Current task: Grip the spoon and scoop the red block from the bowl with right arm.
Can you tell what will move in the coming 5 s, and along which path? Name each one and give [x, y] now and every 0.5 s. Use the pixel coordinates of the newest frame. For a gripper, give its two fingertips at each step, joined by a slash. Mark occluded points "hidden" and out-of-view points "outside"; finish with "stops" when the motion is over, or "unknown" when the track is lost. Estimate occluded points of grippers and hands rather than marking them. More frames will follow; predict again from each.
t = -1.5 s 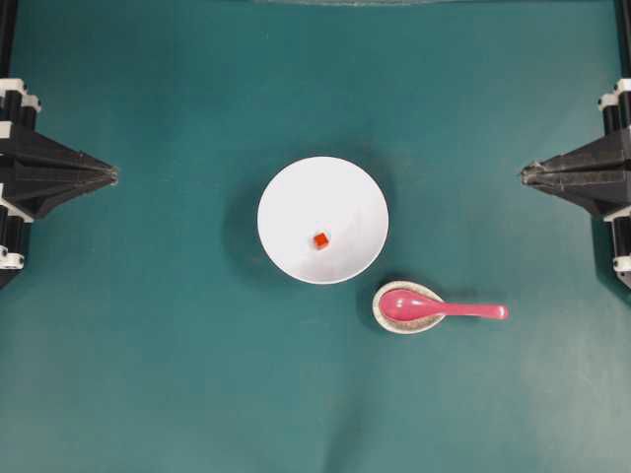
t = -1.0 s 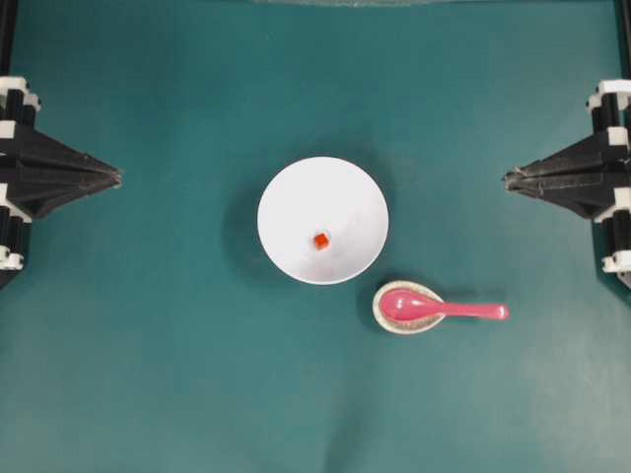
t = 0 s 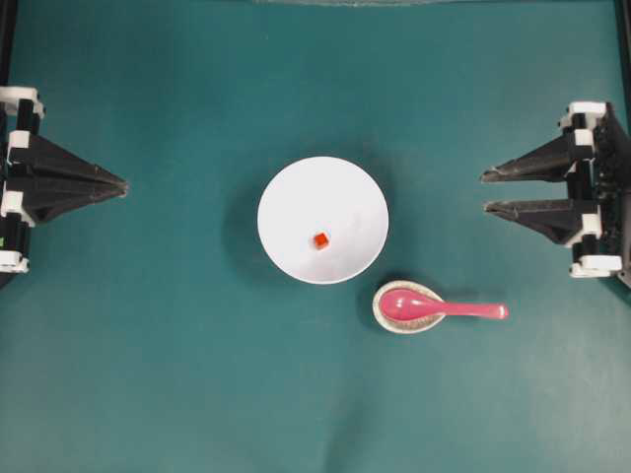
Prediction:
right gripper: [481, 177]/[483, 207] [468, 220]/[469, 249] [454, 262]/[454, 290] [448, 284]/[448, 312] [447, 290]/[447, 317] [447, 293]/[447, 319] [450, 295]/[449, 321] [454, 295]/[454, 321] [458, 295]/[458, 321] stops

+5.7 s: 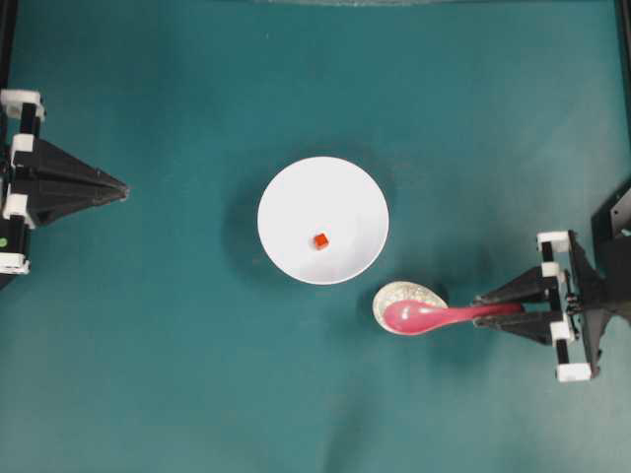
pink spoon: [446, 315] [430, 255] [411, 203] [375, 180] [356, 187] [349, 212] [352, 214] [366, 213] [367, 235] [354, 234] [339, 229]
small red block: [320, 240] [320, 240] [320, 240] [320, 240] [320, 240] [320, 240] [320, 240] [320, 240] [320, 240] [315, 231] [308, 220]
right gripper: [473, 301]/[473, 322] [463, 242]/[462, 263] [448, 190]/[447, 212] [419, 165]/[415, 187] [399, 169]/[395, 189] [383, 190]/[382, 207] [378, 195]/[376, 208] [385, 199]/[383, 210] [384, 223]/[382, 234] [371, 222]/[369, 233] [356, 218]/[353, 229]

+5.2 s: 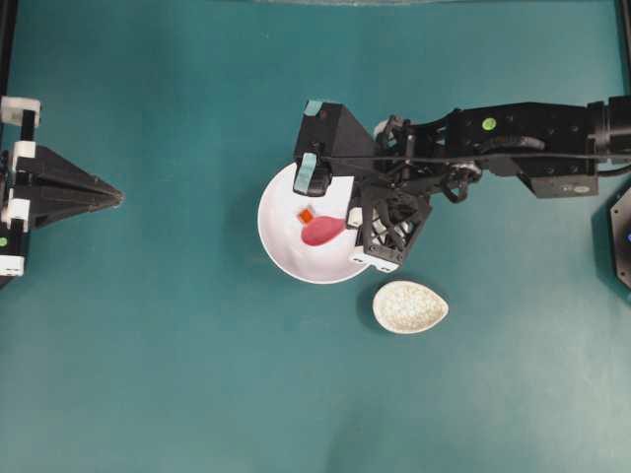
pink spoon: [333, 228] [346, 229] [332, 216] [319, 205] [317, 205] [317, 207] [321, 196] [339, 188] [355, 192] [354, 189] [355, 184]
small red block: [306, 216] [311, 219] [297, 208] [287, 203] [286, 204] [282, 206] [286, 193] [302, 184] [318, 188] [317, 184] [316, 179]
right gripper: [351, 217]/[348, 228] [364, 221]/[361, 232] [352, 209]/[349, 219] [341, 198]/[338, 208] [339, 197]/[335, 208] [343, 197]/[340, 210] [354, 184]/[350, 200] [374, 175]/[371, 195] [396, 178]/[390, 198] [396, 173]/[391, 195] [397, 169]/[393, 190]

